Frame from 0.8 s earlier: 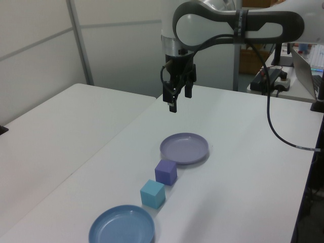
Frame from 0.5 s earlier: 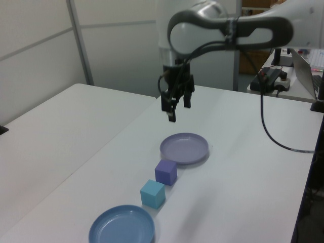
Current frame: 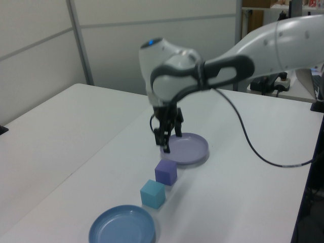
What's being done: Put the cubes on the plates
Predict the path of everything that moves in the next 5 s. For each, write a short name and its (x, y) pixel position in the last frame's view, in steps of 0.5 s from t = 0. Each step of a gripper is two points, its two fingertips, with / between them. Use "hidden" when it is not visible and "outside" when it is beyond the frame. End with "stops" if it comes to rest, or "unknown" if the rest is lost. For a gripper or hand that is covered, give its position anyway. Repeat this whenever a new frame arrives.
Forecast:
purple cube: (166, 172) (166, 172) (164, 171) (173, 145) (186, 141) (187, 150) stops
light blue cube: (153, 194) (153, 194) (153, 194) (153, 194) (153, 194) (153, 194) (153, 194) (154, 193) (154, 193) (137, 206) (123, 217)
gripper: (179, 138)/(168, 153) (175, 162)/(166, 178) (172, 167)/(166, 178) (177, 138)/(169, 146) (195, 135)/(184, 142) (182, 142)/(168, 153) (161, 175)/(150, 191) (160, 181)/(152, 194) (159, 183)/(154, 192) (149, 178)/(144, 187) (128, 207)/(123, 220)

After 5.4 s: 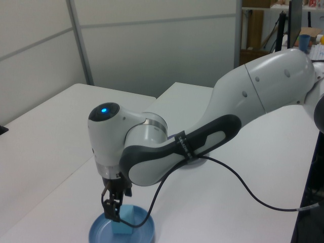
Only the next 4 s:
gripper: (128, 197)/(118, 219) (158, 140)/(142, 158) (191, 111)/(177, 128) (200, 104)/(185, 118) (196, 105)/(181, 118) stops

